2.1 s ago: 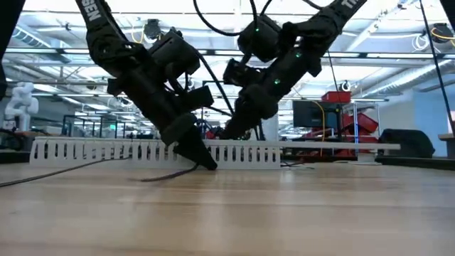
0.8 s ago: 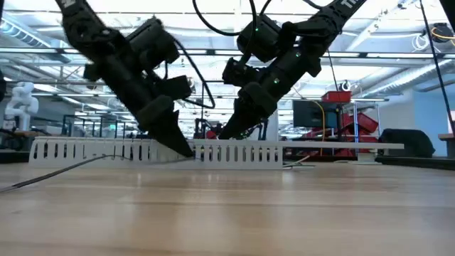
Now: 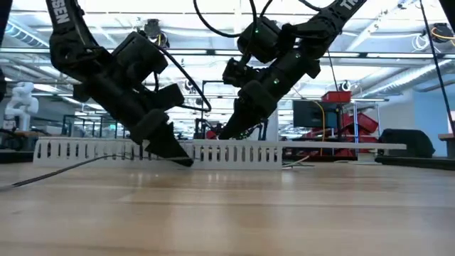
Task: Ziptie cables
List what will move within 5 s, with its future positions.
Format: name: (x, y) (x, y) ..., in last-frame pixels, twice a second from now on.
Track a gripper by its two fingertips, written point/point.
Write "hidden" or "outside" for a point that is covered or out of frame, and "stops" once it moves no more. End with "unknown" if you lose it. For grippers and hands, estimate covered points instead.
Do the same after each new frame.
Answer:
gray slotted cable duct: (157, 154) (156, 154) (156, 154) (160, 154) (168, 154) (169, 154) (171, 154) stops
long gray duct cover: (306, 144) (296, 144) (289, 144) (283, 144) (287, 144) (289, 144) (291, 144) (290, 144) (279, 144) stops
long black zip tie: (68, 169) (70, 170) (80, 171) (82, 171) (95, 171) (95, 171) (95, 171) (98, 171) (111, 171) stops
black zip tie: (171, 159) (173, 154) (176, 156) (181, 163) (191, 159) (191, 160) (191, 161) (194, 162) (205, 159) (210, 159) (210, 157)
bundle of thin wires: (289, 163) (289, 163) (287, 163) (291, 163) (298, 163) (299, 163) stops
left gripper: (190, 166)/(193, 162) (191, 166)/(195, 161) (193, 166)/(196, 161) (195, 166)/(198, 161) (204, 163)/(208, 158) (194, 162)/(197, 157) (183, 161)/(187, 157) (176, 160)/(179, 156) (181, 159)/(184, 154) stops
right gripper: (217, 138)/(221, 140) (209, 137)/(213, 139) (232, 101)/(236, 104) (220, 138)/(225, 140) (216, 138)/(220, 140) (217, 138)/(221, 140) (217, 138)/(221, 140) (216, 138)/(220, 140) (209, 137)/(213, 139) (216, 125)/(220, 127) (216, 137)/(220, 139)

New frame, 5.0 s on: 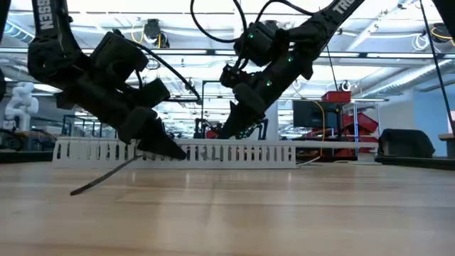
gray slotted cable duct: (174, 154) (170, 154) (171, 154) (175, 154) (179, 154) (183, 154) (187, 154) (187, 154) (184, 154) (181, 154) (179, 154)
long gray duct cover: (279, 144) (279, 144) (281, 144) (283, 144) (283, 144) (282, 144) (291, 143) (292, 143) (287, 143) (282, 143) (277, 143)
long black zip tie: (113, 171) (100, 171) (80, 172) (85, 171) (96, 171) (107, 171) (104, 172) (102, 172) (104, 172) (101, 173) (99, 173)
black zip tie: (210, 157) (200, 161) (193, 154) (195, 154) (205, 155) (216, 155) (211, 147) (214, 152) (218, 157) (215, 155) (212, 153)
bundle of thin wires: (302, 163) (300, 163) (301, 163) (303, 163) (306, 163) (309, 163) (317, 163) (319, 164) (316, 164) (314, 164) (312, 164)
left gripper: (183, 159)/(186, 155) (169, 167)/(173, 163) (162, 164)/(166, 160) (166, 161)/(169, 156) (171, 160)/(175, 155) (176, 159)/(180, 153) (183, 151)/(186, 146) (169, 145)/(174, 139) (159, 147)/(165, 142) (162, 153)/(166, 149) (164, 159)/(168, 156)
right gripper: (216, 137)/(220, 139) (211, 137)/(215, 139) (212, 137)/(216, 139) (209, 137)/(213, 139) (202, 137)/(206, 139) (195, 137)/(200, 139) (192, 136)/(196, 139) stops

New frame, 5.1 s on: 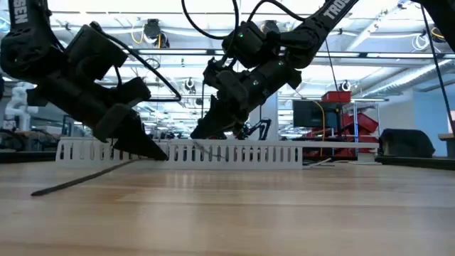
gray slotted cable duct: (178, 154) (175, 154) (177, 154) (187, 154) (201, 154) (199, 154) (198, 154) (195, 154) (189, 154) stops
long gray duct cover: (277, 143) (266, 143) (266, 143) (271, 143) (280, 143) (277, 143) (275, 143) (274, 143) (269, 143) stops
long black zip tie: (98, 174) (96, 174) (101, 174) (119, 175) (148, 174) (149, 174) (150, 174) (147, 174) (147, 175) (151, 176) (151, 176)
black zip tie: (211, 153) (213, 157) (214, 157) (225, 153) (247, 154) (255, 153) (260, 154) (257, 162) (257, 165) (264, 161) (265, 155)
bundle of thin wires: (311, 164) (307, 163) (309, 163) (318, 164) (330, 164) (329, 164) (328, 164) (326, 164) (322, 164) stops
left gripper: (165, 161)/(168, 157) (162, 161)/(165, 157) (164, 161)/(168, 157) (173, 161)/(177, 157) (187, 161)/(191, 157) (187, 161)/(191, 157) (187, 154)/(191, 150) (173, 141)/(177, 137) (159, 138)/(162, 134) (157, 131)/(163, 121) (156, 153)/(161, 145)
right gripper: (190, 136)/(194, 139) (179, 129)/(183, 132) (191, 110)/(194, 113) (196, 137)/(200, 139) (194, 135)/(198, 138) (196, 128)/(200, 131) (198, 121)/(201, 125) (197, 120)/(201, 123) (196, 119)/(200, 123) (200, 122)/(204, 125) (201, 124)/(205, 128)

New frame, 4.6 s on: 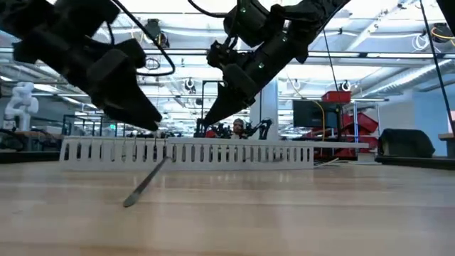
long gray duct cover: (267, 142) (267, 142) (269, 142) (269, 142) (270, 142) (270, 142) (266, 142) (261, 142) stops
long black zip tie: (151, 176) (151, 176) (155, 176) (156, 176) (157, 175) (157, 175) (159, 174) (162, 174) (163, 174) (157, 174) (145, 174)
black zip tie: (264, 161) (266, 154) (269, 156) (271, 155) (270, 157) (269, 155) (268, 155) (268, 157) (267, 156) (264, 155) (255, 156)
left gripper: (156, 131)/(162, 118) (156, 159)/(160, 152) (161, 164)/(165, 160) (163, 164)/(166, 160) (164, 164)/(168, 160) (164, 164)/(167, 160) (165, 164)/(168, 160) (166, 164)/(169, 160) (166, 164)/(170, 160) (164, 164)/(168, 159) (162, 146)/(167, 142)
right gripper: (202, 122)/(205, 126) (201, 125)/(205, 128) (191, 129)/(195, 133) (182, 133)/(186, 137) (167, 127)/(172, 130) (185, 133)/(189, 137) (188, 127)/(192, 131) (186, 117)/(190, 121) (218, 136)/(222, 139) (186, 136)/(191, 139) (185, 136)/(189, 139)

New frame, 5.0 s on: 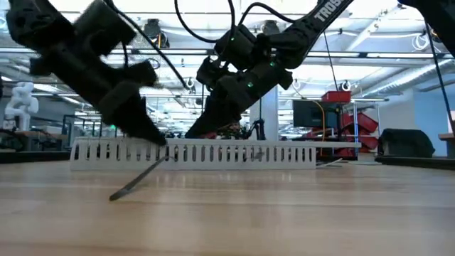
gray slotted cable duct: (193, 154) (193, 154) (193, 154) (192, 154) (191, 154) (192, 154) (196, 154) (201, 154) (208, 154) stops
long gray duct cover: (258, 142) (258, 142) (258, 142) (255, 142) (250, 142) (246, 142) stops
long black zip tie: (145, 174) (145, 174) (146, 174) (149, 174) (155, 174) (165, 173) (178, 171) (176, 171) (183, 170) (181, 170) (178, 169)
black zip tie: (255, 156) (255, 155) (255, 155) (258, 156) (261, 156) (267, 156) (272, 156) (272, 154) (277, 156) (274, 156) (271, 156)
left gripper: (162, 146)/(167, 142) (137, 145)/(141, 140) (135, 155)/(140, 150) (137, 159)/(141, 154) (137, 159)/(141, 154) (140, 159)/(144, 154) (148, 159)/(151, 154) (150, 159)/(154, 155) (158, 160)/(161, 155) (160, 149)/(164, 145) (162, 138)/(166, 134)
right gripper: (185, 136)/(189, 139) (185, 136)/(189, 139) (185, 136)/(189, 139) (181, 136)/(185, 139) (177, 135)/(181, 139) (168, 135)/(172, 138) (171, 106)/(175, 109) (186, 137)/(190, 139) (177, 136)/(181, 139) stops

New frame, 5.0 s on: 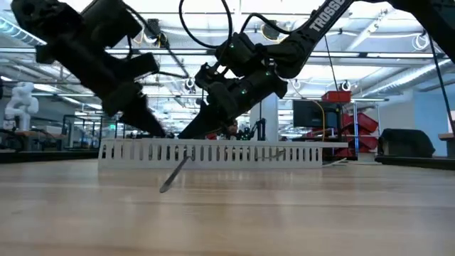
long gray duct cover: (245, 142) (245, 142) (245, 142) (245, 142) (245, 142) (242, 142) (238, 143) stops
long black zip tie: (178, 169) (178, 169) (178, 169) (178, 169) (178, 169) (184, 169) (190, 168) (197, 168) (200, 168) stops
black zip tie: (271, 156) (271, 156) (271, 156) (271, 156) (271, 156) (272, 156) (273, 155) (274, 155) (278, 155) (282, 156) (285, 157)
bundle of thin wires: (328, 163) (328, 163) (328, 163) (328, 163) (328, 163) (324, 162) (318, 162) (312, 162) (316, 162) (322, 162) (326, 163)
left gripper: (162, 138)/(166, 134) (130, 138)/(134, 134) (122, 144)/(125, 139) (127, 149)/(132, 144) (137, 164)/(140, 160) (139, 167)/(143, 163) (140, 168)/(143, 163) (141, 168)/(144, 163) (143, 168)/(147, 163) (146, 168)/(150, 163) (148, 168)/(152, 163)
right gripper: (177, 136)/(181, 139) (177, 136)/(181, 139) (177, 136)/(181, 139) (177, 136)/(181, 139) (178, 136)/(182, 139) (180, 131)/(184, 134) (183, 124)/(187, 128) (186, 118)/(190, 121) (175, 125)/(179, 128) (160, 134)/(164, 138) (172, 136)/(176, 139)

